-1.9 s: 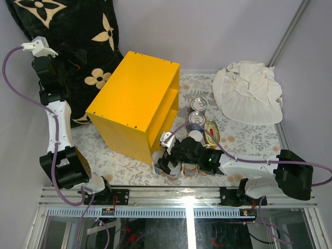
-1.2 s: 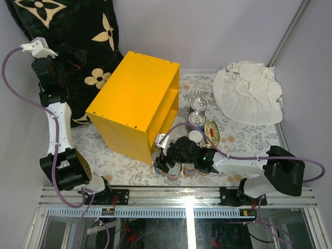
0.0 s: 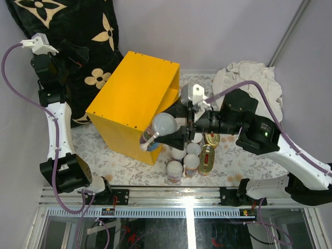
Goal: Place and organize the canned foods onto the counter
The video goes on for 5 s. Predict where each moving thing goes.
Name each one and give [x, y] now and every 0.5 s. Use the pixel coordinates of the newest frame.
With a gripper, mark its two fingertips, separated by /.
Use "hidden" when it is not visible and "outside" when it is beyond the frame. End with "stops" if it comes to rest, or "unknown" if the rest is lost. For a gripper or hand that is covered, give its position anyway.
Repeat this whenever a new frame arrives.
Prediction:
tall orange can with white lid and spoon: [158, 132] [139, 78] [143, 74] [138, 70] [138, 68] [139, 63] [138, 57] [136, 56] [130, 56] [128, 55] [128, 56]
yellow shelf cabinet: [136, 107] [136, 107] [136, 107] [136, 107] [137, 108] [139, 110] [141, 111] [144, 112] stops
robot's left gripper: [68, 57]/[83, 47] [72, 62]/[85, 51] [77, 78]/[90, 67] [80, 81]/[93, 69] [88, 84]/[101, 72] [97, 86]/[108, 74] [104, 90]/[113, 78] [108, 94]/[116, 81] [104, 95]/[114, 82] [102, 96]/[113, 83] [99, 95]/[112, 83]
robot's right gripper: [154, 137]/[156, 116] [134, 74]/[144, 58] [137, 71]/[146, 59] [133, 66]/[144, 50] [135, 76]/[143, 64] [136, 68]/[145, 58] [134, 63]/[143, 54] [132, 62]/[140, 53] [126, 64]/[135, 54] [124, 63]/[132, 52] [137, 83]/[147, 71]

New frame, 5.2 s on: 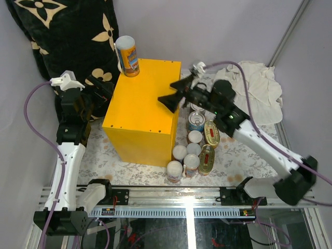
tall orange can with white lid and spoon: [190, 165] [190, 165] [190, 165] [190, 165] [190, 165] [190, 165] [192, 158] [197, 120] [181, 99] [163, 79] [154, 68]
robot's left gripper: [96, 94]/[111, 83] [94, 95]/[110, 85] [98, 96]/[114, 87] stops
robot's right gripper: [158, 97]/[169, 84] [187, 151]/[197, 137] [185, 164]/[195, 149] [183, 170]/[193, 154] [186, 170]/[195, 157] [186, 169]/[193, 158] [188, 164]/[195, 151] [191, 125]/[201, 109] [157, 87]/[169, 71] [148, 72]/[160, 62] [151, 76]/[165, 62]

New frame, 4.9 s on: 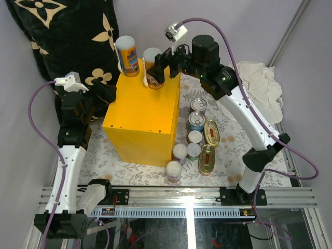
tall orange can with white lid and spoon: [154, 68] [155, 66] [157, 62] [152, 56] [151, 57] [150, 57] [150, 57] [150, 57] [148, 58] stops
robot's left gripper: [98, 95]/[114, 86] [98, 94]/[114, 86] [98, 94]/[114, 85] [98, 93]/[114, 84] [98, 93]/[113, 84] [98, 93]/[113, 84] [98, 93]/[113, 84] [97, 94]/[112, 85] [96, 101]/[111, 92] stops
robot's right gripper: [147, 71]/[162, 57] [150, 73]/[163, 59] [151, 69]/[161, 61] [145, 61]/[159, 55] [147, 69]/[165, 60] [161, 65]/[171, 51] [154, 64]/[159, 51] [152, 65]/[155, 52] [151, 62]/[153, 54] [152, 60]/[154, 53] [150, 64]/[153, 48]

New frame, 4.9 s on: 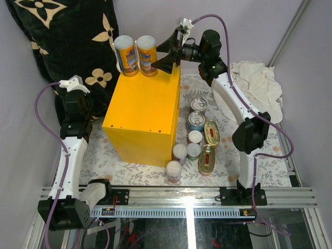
tall orange can with white lid and spoon: [147, 56] [147, 56] [148, 54] [146, 52] [144, 51] stops
robot's left gripper: [97, 103]/[112, 94] [89, 107]/[106, 96] [89, 108]/[105, 97] [89, 108]/[105, 97] [89, 108]/[105, 97] [89, 108]/[105, 97] [90, 107]/[106, 97] [93, 107]/[109, 97] [93, 107]/[109, 97] [92, 108]/[109, 98] [94, 109]/[110, 99]
robot's right gripper: [151, 65]/[155, 50] [144, 66]/[148, 51] [145, 62]/[150, 50] [140, 60]/[147, 49] [139, 59]/[146, 48] [138, 57]/[145, 47] [145, 69]/[156, 57] [182, 93]/[198, 85] [175, 159]/[189, 145] [176, 183]/[187, 168] [170, 178]/[181, 163]

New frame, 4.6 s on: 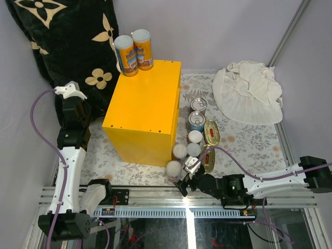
tall white can with red label: [174, 172] [175, 169] [176, 166] [180, 157] [170, 128] [142, 101] [135, 95] [131, 90] [129, 81] [126, 73] [124, 71]
robot's right gripper: [174, 183]/[186, 167] [168, 179]/[179, 165] [172, 176]/[179, 166] [172, 165]/[179, 151] [165, 139]/[172, 120] [132, 110]/[140, 97] [128, 102]/[141, 86] [135, 102]/[144, 91] [131, 89]/[139, 81] [128, 80]/[136, 73] [127, 80]/[135, 73]

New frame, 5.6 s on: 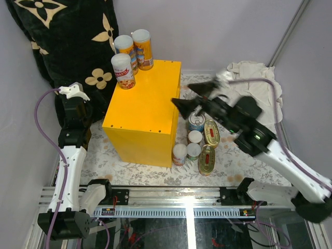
white and orange can with white lid: [179, 155] [179, 155] [179, 155] [179, 155] [179, 155] [179, 155] [182, 157] [189, 154] [193, 141] [190, 122] [187, 104]
robot's right gripper: [171, 98]/[187, 85] [192, 148]/[205, 139] [191, 154]/[205, 146] [181, 163]/[193, 151] [174, 159]/[185, 146] [172, 155]/[180, 144] [176, 158]/[184, 147] [182, 152]/[191, 141] [185, 139]/[196, 127] [188, 118]/[201, 105] [176, 100]/[190, 87]

